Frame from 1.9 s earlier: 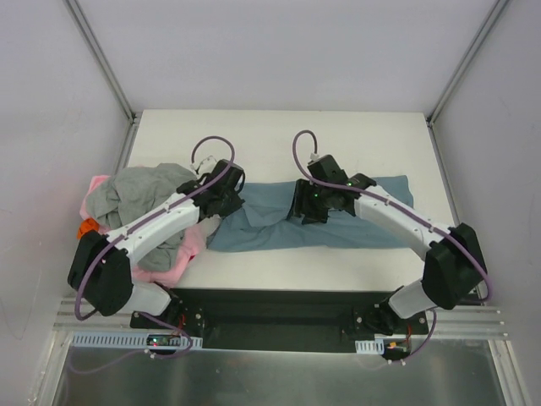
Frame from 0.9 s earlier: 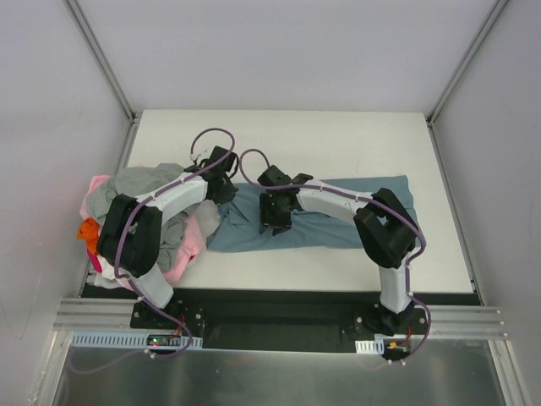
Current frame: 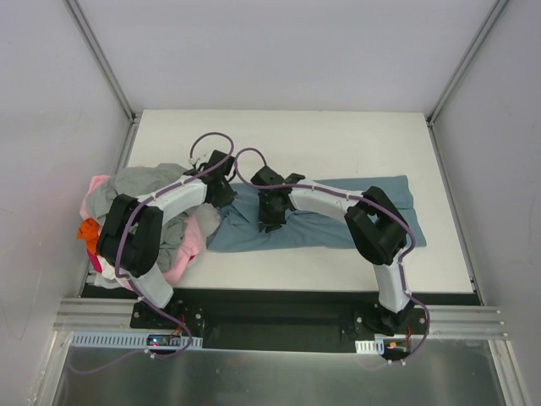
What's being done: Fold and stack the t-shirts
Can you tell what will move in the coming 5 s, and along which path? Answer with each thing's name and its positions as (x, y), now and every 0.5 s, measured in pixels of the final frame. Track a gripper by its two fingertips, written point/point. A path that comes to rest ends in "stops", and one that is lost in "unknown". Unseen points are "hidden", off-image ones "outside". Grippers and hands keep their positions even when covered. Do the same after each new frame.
robot's left gripper: (229, 202)/(229, 201) (228, 203)/(229, 202) (227, 202)/(227, 202) (226, 203)/(226, 202) (225, 202)/(226, 202) (225, 203)/(226, 202) (225, 201)/(225, 201) (224, 211)/(224, 211) (234, 229)/(235, 228) (232, 226)/(233, 226) (232, 213)/(233, 213)
robot's right gripper: (261, 230)/(266, 230) (261, 227)/(261, 227) (266, 224)/(266, 224) (261, 225)/(271, 226) (260, 227)/(267, 228) (263, 229)/(264, 229) (266, 222)/(266, 222) (286, 220)/(286, 220) (296, 228)/(296, 228) (294, 222)/(295, 222) (291, 213)/(291, 213)

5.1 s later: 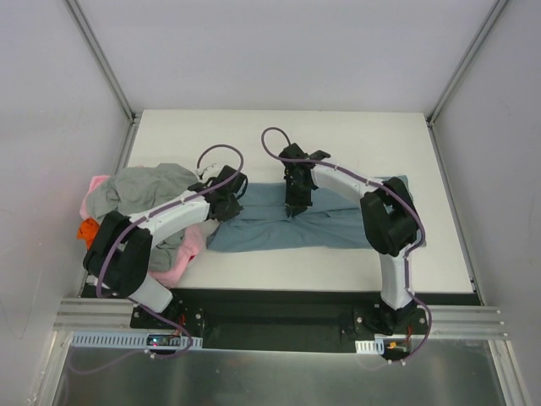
blue-grey t-shirt: (320, 215) (320, 215) (320, 215) (320, 215) (320, 215) (320, 213) (323, 222) (320, 219) (312, 207) (309, 201) (308, 200)
robot's left gripper: (232, 214)/(232, 213) (224, 197)/(250, 183) (255, 205)/(271, 179) (255, 221)/(265, 195) (252, 233)/(262, 209) (249, 210)/(263, 190) (260, 175)/(279, 160) (279, 155)/(296, 137) (284, 144)/(297, 125) (285, 140)/(299, 122) (278, 121)/(296, 104)
robot's right gripper: (289, 215)/(293, 215) (309, 180)/(334, 187) (345, 190)/(368, 180) (350, 219)/(357, 196) (348, 217)/(353, 194) (345, 220)/(350, 195) (321, 241)/(334, 222) (303, 233)/(327, 226) (300, 229)/(327, 232) (294, 229)/(321, 232) (305, 185)/(334, 184)

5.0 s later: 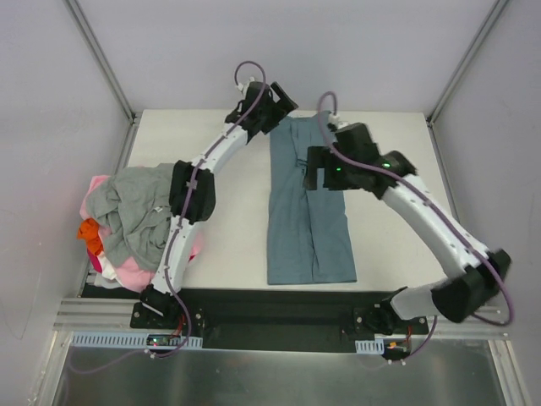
blue-grey t-shirt: (308, 200) (308, 200) (308, 200) (308, 200) (308, 200) (308, 200) (306, 183) (304, 174) (304, 169) stops
robot's left gripper: (278, 121)/(296, 104) (255, 192)/(273, 177) (261, 266)/(280, 252) (264, 276)/(278, 265) (267, 281)/(275, 274) (270, 279)/(271, 279) (276, 242)/(276, 241) (269, 194)/(269, 194) (270, 172)/(271, 172) (271, 170)/(272, 170) (250, 160)/(272, 151)
robot's right gripper: (305, 184)/(335, 184) (347, 235)/(370, 246) (346, 252)/(365, 265) (350, 269)/(365, 281) (351, 273)/(359, 279) (352, 276)/(352, 276) (352, 226)/(352, 226) (342, 196)/(342, 196) (337, 175)/(337, 175) (336, 169)/(337, 170) (333, 147)/(350, 162)

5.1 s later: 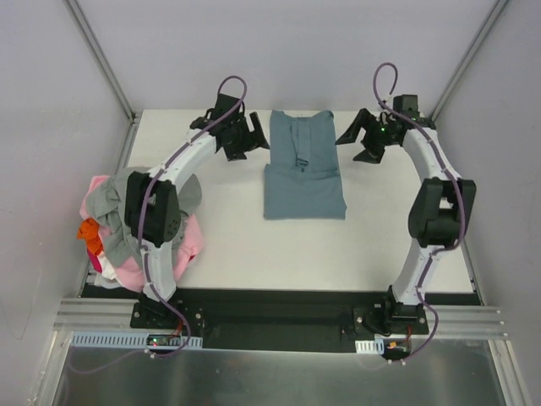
robot's left gripper: (249, 157)/(270, 148) (264, 173)/(283, 169) (256, 170)/(274, 166) stops
robot's right gripper: (336, 144)/(353, 159) (334, 171)/(347, 174) (332, 171)/(343, 171) (333, 173)/(334, 173) (330, 167)/(340, 166) (330, 170)/(340, 169) (335, 173)/(336, 173) (337, 163)/(337, 163) stops

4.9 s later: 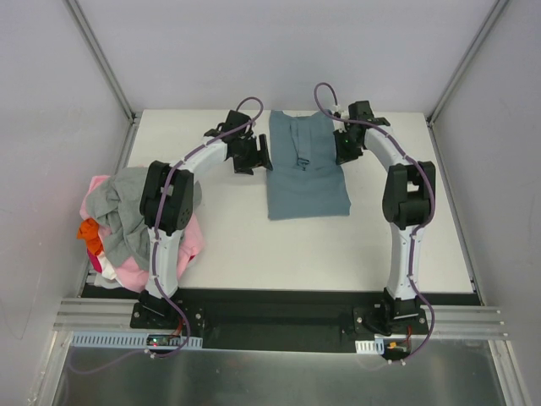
robot's left gripper: (255, 172)/(272, 168) (252, 173)/(269, 169) (252, 175)/(269, 170) (253, 172)/(271, 167) (262, 168)/(273, 164) (269, 164)/(269, 164) (268, 159)/(268, 159) (268, 152)/(268, 152) (254, 155)/(273, 146) (272, 198)/(288, 190) (267, 213)/(278, 206)
robot's right gripper: (338, 163)/(340, 163) (338, 163)/(338, 163) (338, 155)/(338, 155) (343, 155)/(343, 155) (342, 157)/(342, 157) (343, 157)/(343, 157) (345, 158)/(345, 158) (344, 157)/(344, 157) (334, 147)/(357, 150) (327, 196)/(349, 205) (335, 199)/(355, 206)

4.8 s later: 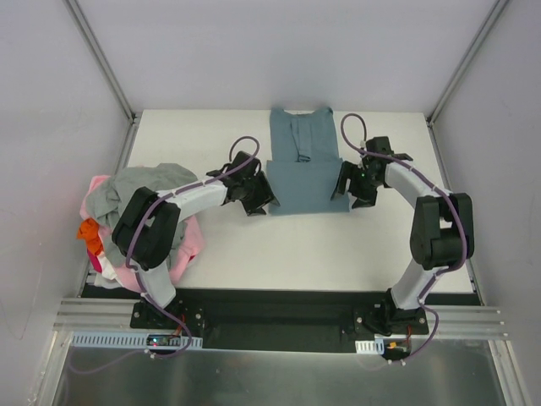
blue-grey t-shirt: (306, 163) (306, 163) (304, 167) (298, 184) (289, 206) (286, 187) (289, 180) (291, 175) stops
robot's left gripper: (267, 212)/(279, 204) (266, 215)/(276, 209) (272, 211)/(273, 211) (256, 234)/(256, 234) (241, 251)/(241, 251) (236, 187)/(237, 187) (241, 162)/(241, 162) (248, 149)/(249, 148) (235, 142)/(253, 127) (276, 152)/(276, 152) (263, 156)/(263, 155)
robot's right gripper: (332, 198)/(352, 206) (337, 202)/(355, 209) (342, 207)/(348, 210) (342, 234)/(342, 234) (337, 254)/(337, 254) (334, 192)/(334, 192) (329, 162)/(329, 162) (324, 142)/(325, 142) (315, 125)/(333, 136) (303, 146)/(306, 147) (312, 139)/(319, 141)

